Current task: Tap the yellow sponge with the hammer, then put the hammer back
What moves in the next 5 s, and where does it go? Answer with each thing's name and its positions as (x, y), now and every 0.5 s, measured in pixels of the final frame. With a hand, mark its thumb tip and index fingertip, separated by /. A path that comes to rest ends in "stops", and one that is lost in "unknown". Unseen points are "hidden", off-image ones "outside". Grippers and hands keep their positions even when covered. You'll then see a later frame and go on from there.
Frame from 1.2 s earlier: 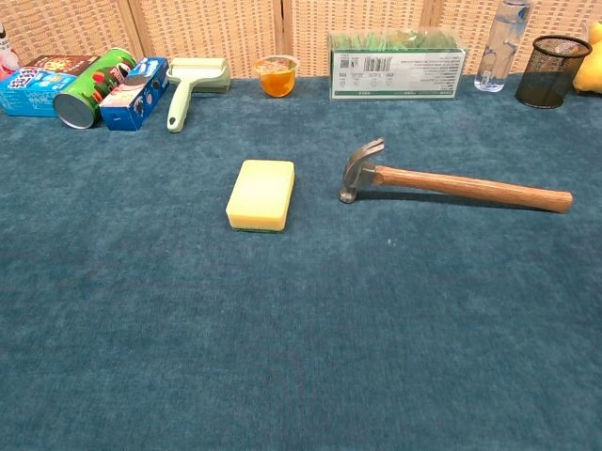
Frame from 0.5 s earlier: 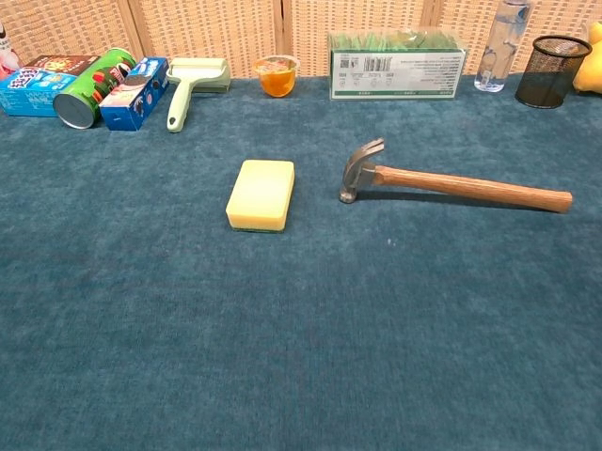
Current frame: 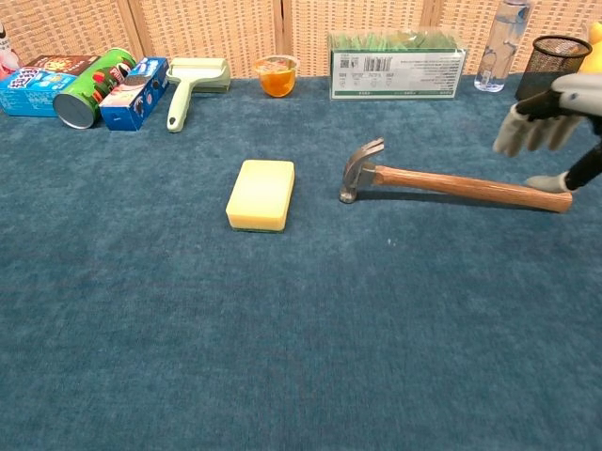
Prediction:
claw hammer with wooden handle: (450, 182) (450, 182) (450, 182) (445, 177) (424, 160) (390, 148) (366, 170) (365, 157) (383, 130) (402, 168) (423, 155)
five-fingered robot hand: (528, 181)/(497, 148) (481, 187)/(456, 160) (466, 196)/(449, 171) (446, 194)/(440, 169) (411, 179)/(418, 148) (373, 171)/(387, 139) (358, 193)/(369, 160) (357, 182)/(366, 151) (358, 162)/(375, 139) (379, 194)/(387, 160) (396, 182)/(404, 147)

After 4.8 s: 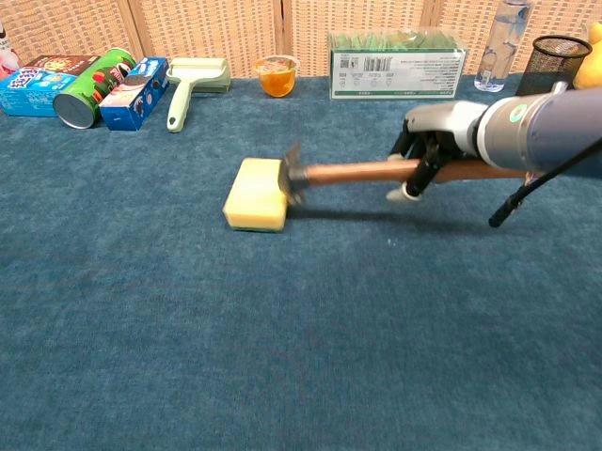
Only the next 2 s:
claw hammer with wooden handle: (406, 171) (448, 132) (461, 150) (443, 210) (443, 214)
five-fingered robot hand: (388, 196)/(392, 163) (409, 161)/(422, 123) (434, 181)/(447, 140) (441, 197)/(420, 135) (516, 153)/(510, 109)

